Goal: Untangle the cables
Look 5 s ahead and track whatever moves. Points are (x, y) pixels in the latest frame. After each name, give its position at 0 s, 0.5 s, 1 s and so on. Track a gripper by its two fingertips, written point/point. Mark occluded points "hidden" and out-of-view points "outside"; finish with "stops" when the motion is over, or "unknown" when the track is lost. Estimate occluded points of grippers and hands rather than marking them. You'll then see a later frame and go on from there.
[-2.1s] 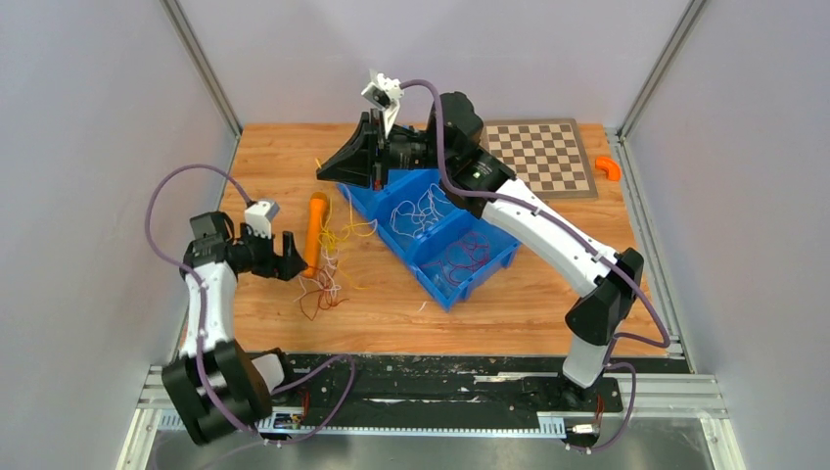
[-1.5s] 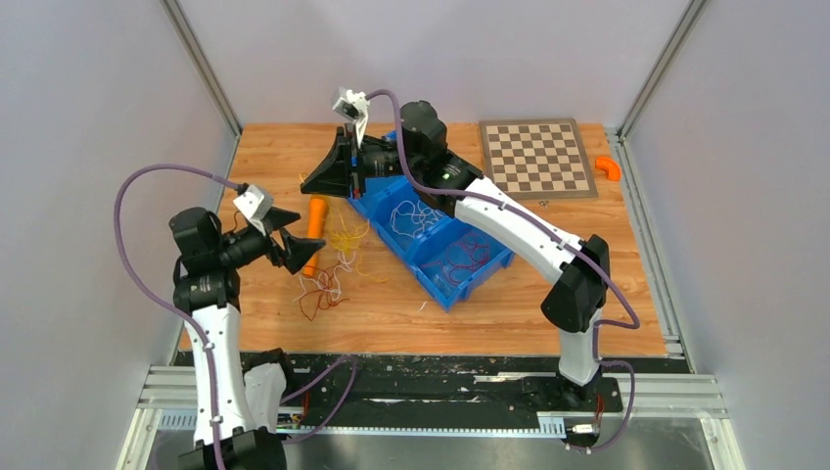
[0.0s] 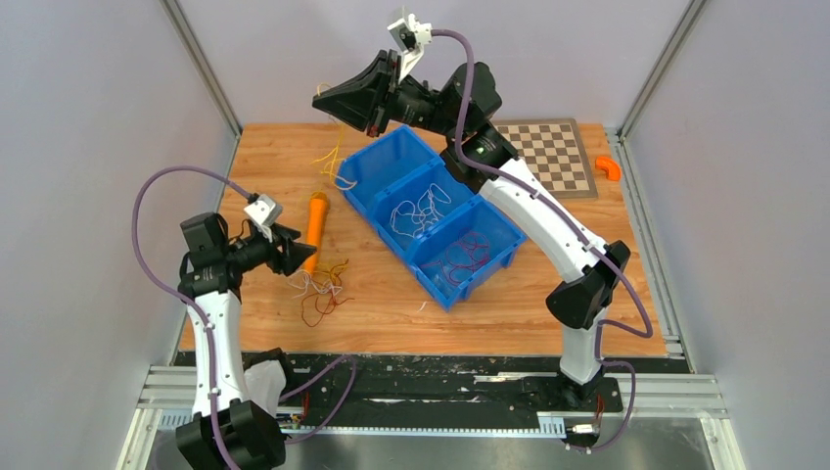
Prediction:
long yellow cable: (335, 162) (377, 154) (381, 140) (392, 161) (392, 170) stops
short yellow cable: (331, 273) (331, 273) (331, 273) (331, 273) (331, 273) (331, 273) (331, 273) (335, 244) (344, 199) (364, 150) (385, 158)
robot's left gripper: (301, 234)/(316, 247) (295, 240)/(318, 254) (291, 242)/(315, 254) (289, 246)/(313, 257) (295, 254)/(314, 262) (314, 262)/(323, 272) (327, 263)/(327, 263) (295, 195)/(295, 195) (315, 165)/(315, 165) (345, 124)/(345, 124) (376, 126)/(376, 126)
robot's right gripper: (316, 99)/(316, 98) (334, 67)/(335, 66) (373, 74)/(374, 73) (379, 123)/(381, 121) (381, 165)/(399, 146) (392, 201)/(404, 183) (395, 202)/(406, 183) (391, 198)/(400, 177) (347, 197)/(352, 171) (412, 185)/(427, 165) (432, 179)/(452, 156)

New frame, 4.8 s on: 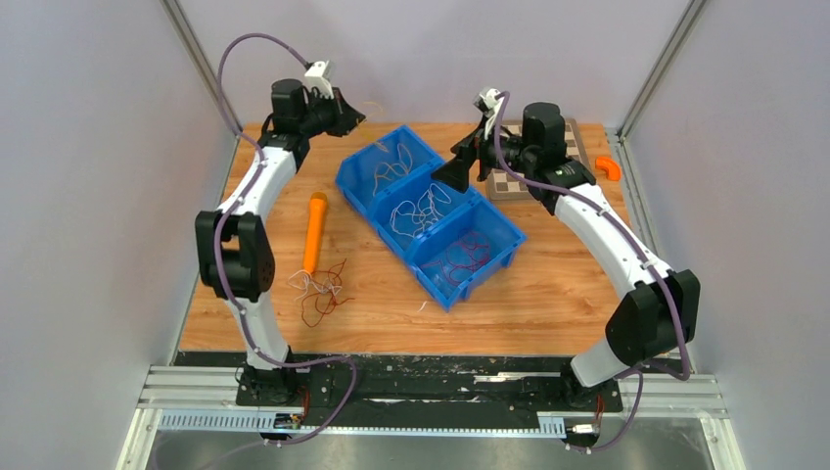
short yellow cable: (381, 148) (390, 170) (390, 170) (390, 170) (390, 170) (390, 170) (390, 170) (390, 170) (390, 170) hidden (390, 170)
red cable: (323, 296) (323, 296) (323, 296) (323, 296) (323, 296) (324, 297) (328, 300) (331, 302) (327, 294) (314, 243) (302, 171)
white cable: (315, 284) (315, 284) (315, 284) (315, 284) (315, 284) (315, 284) (315, 284) (315, 284) (316, 284) (321, 269) (320, 261)
robot's left gripper: (367, 116)/(367, 116) (358, 171)/(375, 172) (319, 186)/(337, 193) (302, 276)/(315, 289) (273, 279)/(292, 282) (270, 276)/(290, 277) (270, 274)/(290, 274) (271, 274)/(290, 274) (274, 273)/(291, 273) (281, 218)/(303, 234) (308, 199)/(320, 207)
robot's right gripper: (431, 175)/(450, 151) (429, 180)/(448, 159) (424, 181)/(440, 162) (408, 223)/(420, 200) (336, 300)/(348, 276) (319, 294)/(332, 274) (314, 284)/(324, 267) (318, 285)/(326, 271) (313, 275)/(314, 274) (296, 199)/(296, 198) (281, 149)/(281, 147)

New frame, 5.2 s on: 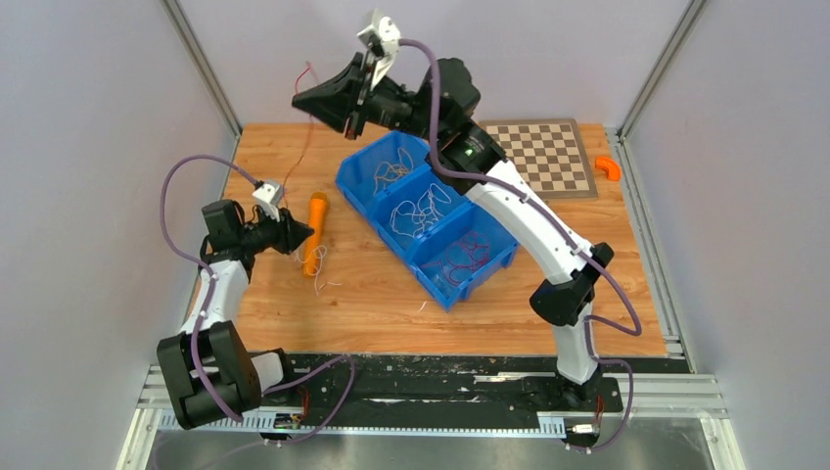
red cable: (300, 143) (360, 122) (420, 101) (492, 100) (461, 171) (452, 207) (467, 240) (467, 254) stops
white cable: (316, 262) (314, 269) (312, 275) (310, 280) (310, 280) (310, 280) (310, 280) (310, 280) (310, 280) (314, 280) (322, 279)
robot's left gripper: (308, 227)/(313, 229) (297, 242)/(312, 252) (299, 247)/(303, 249) (293, 254)/(304, 262) (286, 242)/(306, 255) (285, 241)/(307, 253) (285, 239)/(307, 252) (286, 246)/(308, 259) (284, 258)/(305, 276) (287, 295)/(287, 295) (293, 286)/(293, 286)
robot's right gripper: (296, 99)/(296, 97) (401, 63)/(401, 62) (450, 59)/(450, 57) (483, 45)/(484, 44) (485, 93)/(486, 91) (474, 129)/(475, 128) (468, 195)/(468, 194) (456, 252)/(459, 249) (458, 246)/(475, 220) (456, 227)/(474, 200) (453, 220)/(470, 194)

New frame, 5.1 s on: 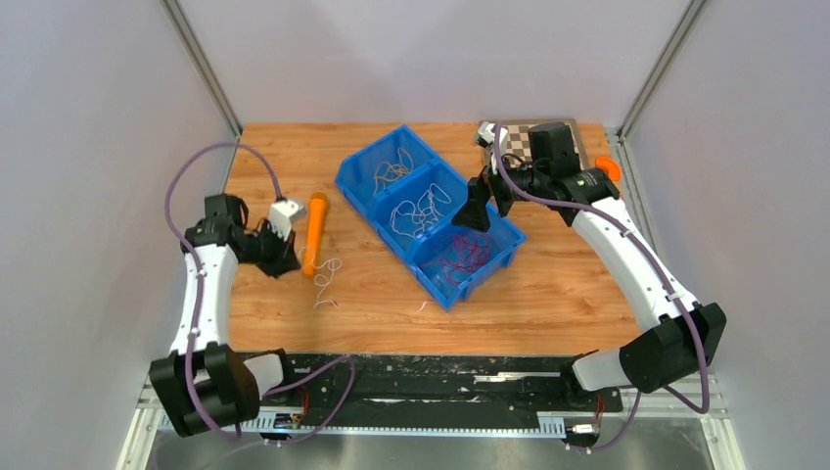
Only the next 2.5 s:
white cable: (324, 278) (358, 218) (391, 158) (404, 176) (410, 198) (414, 214)
robot's left gripper: (302, 265)/(302, 265) (331, 147)/(331, 147) (374, 146)/(374, 146) (402, 169)/(402, 169) (409, 178)/(424, 191) (338, 152)/(362, 160)
robot's right gripper: (453, 220)/(470, 194) (452, 216)/(470, 190) (465, 217)/(488, 194) (479, 213)/(504, 195) (482, 212)/(507, 195) (500, 193)/(528, 184)

